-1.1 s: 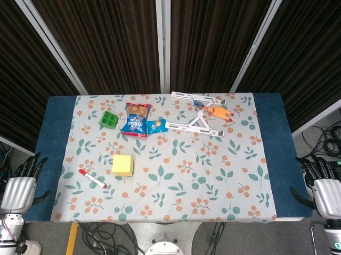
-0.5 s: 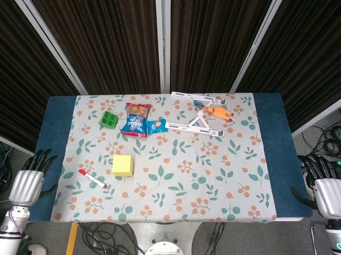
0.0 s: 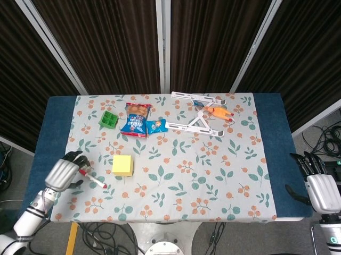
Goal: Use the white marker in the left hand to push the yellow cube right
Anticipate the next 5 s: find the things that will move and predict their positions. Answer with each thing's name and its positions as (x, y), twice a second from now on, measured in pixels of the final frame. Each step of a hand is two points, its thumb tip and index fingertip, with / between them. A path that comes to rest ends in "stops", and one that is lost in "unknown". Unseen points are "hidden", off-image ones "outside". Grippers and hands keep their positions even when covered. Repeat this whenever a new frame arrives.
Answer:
white marker with red cap: (93, 178) (93, 178) (93, 178) (92, 178) (90, 177) (91, 170) (106, 165) (123, 164) (138, 165) (153, 166) (162, 166)
yellow cube: (123, 165) (123, 165) (123, 165) (123, 165) (123, 165) (123, 165) (129, 165) (147, 166) (163, 168) (178, 170) (188, 172)
left robot hand: (83, 181)/(89, 164) (93, 181)/(101, 169) (90, 182)/(95, 174) (90, 181)/(93, 174) (88, 179)/(88, 173) (88, 173)/(87, 167) (103, 168)/(103, 161) (120, 167)/(120, 160) (136, 168)/(137, 161) (150, 169)/(152, 162) (160, 169)/(162, 161)
right robot hand: (286, 185)/(290, 154) (280, 186)/(281, 155) (281, 186)/(282, 155) (282, 187)/(284, 156) (283, 187)/(284, 155) (285, 186)/(287, 155) (288, 187)/(291, 155) (290, 188)/(293, 156) stops

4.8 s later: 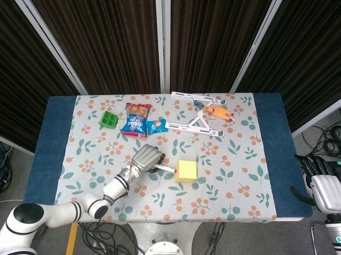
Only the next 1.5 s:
white marker with red cap: (161, 167) (165, 165) (119, 162) (111, 164)
left robot hand: (158, 169)/(160, 162) (161, 167)/(164, 160) (117, 165)/(117, 158) (101, 167)/(107, 148)

